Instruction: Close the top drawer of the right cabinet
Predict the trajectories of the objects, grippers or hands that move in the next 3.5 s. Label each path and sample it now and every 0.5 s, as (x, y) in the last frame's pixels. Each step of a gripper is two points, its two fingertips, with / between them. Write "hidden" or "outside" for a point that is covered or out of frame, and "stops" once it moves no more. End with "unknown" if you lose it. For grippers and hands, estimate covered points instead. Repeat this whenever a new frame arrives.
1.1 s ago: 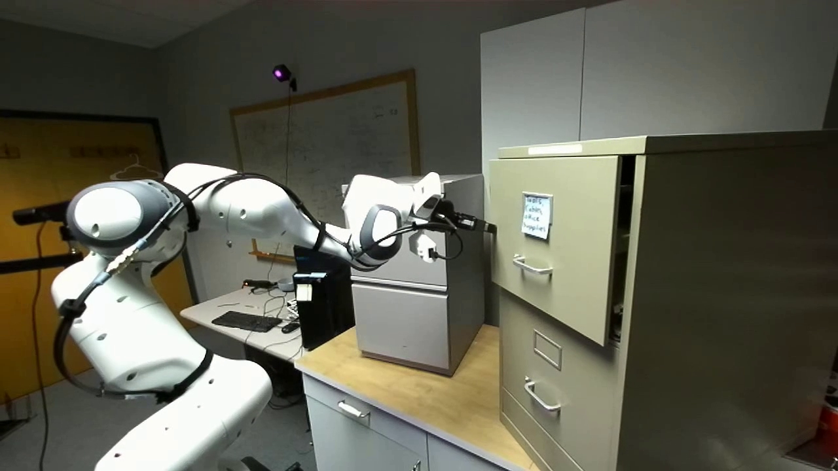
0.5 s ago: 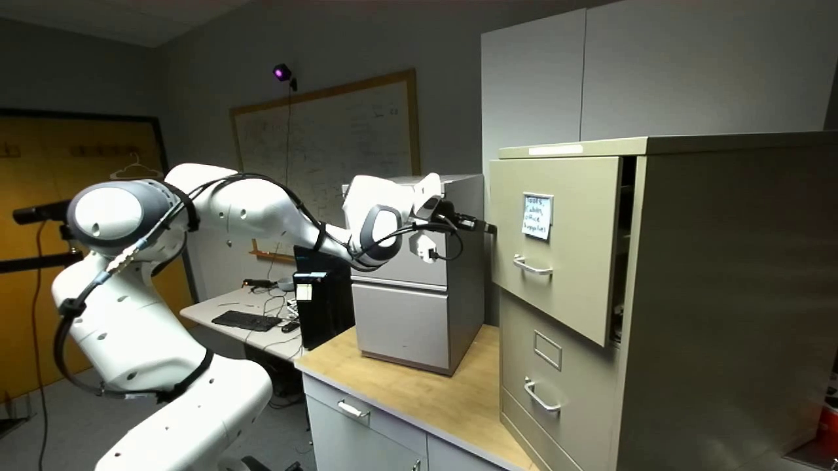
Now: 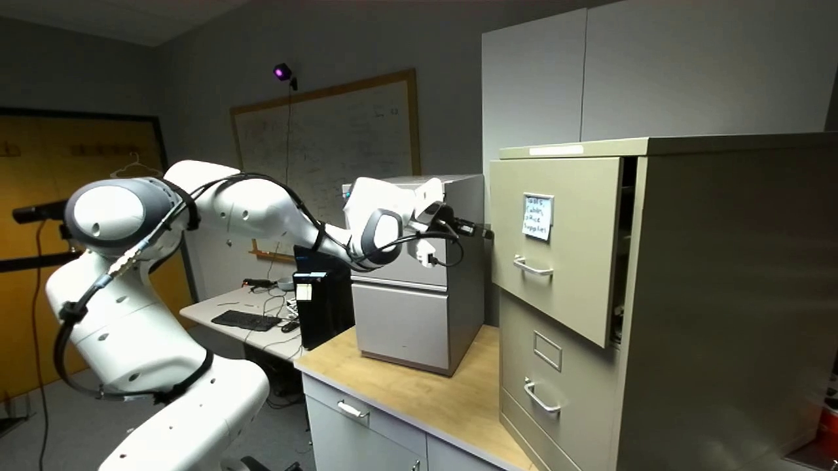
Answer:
beige cabinet drawer with note: (551, 241) (551, 241) (551, 241) (551, 241) (552, 241) (554, 241) (561, 241) (568, 240)
gripper: (492, 234)/(492, 234) (450, 246)/(450, 246) (453, 236)/(453, 236) (465, 227)/(464, 227) (486, 216)/(486, 216) (502, 221)/(502, 220) (507, 220)/(507, 220) (515, 219)/(514, 219)

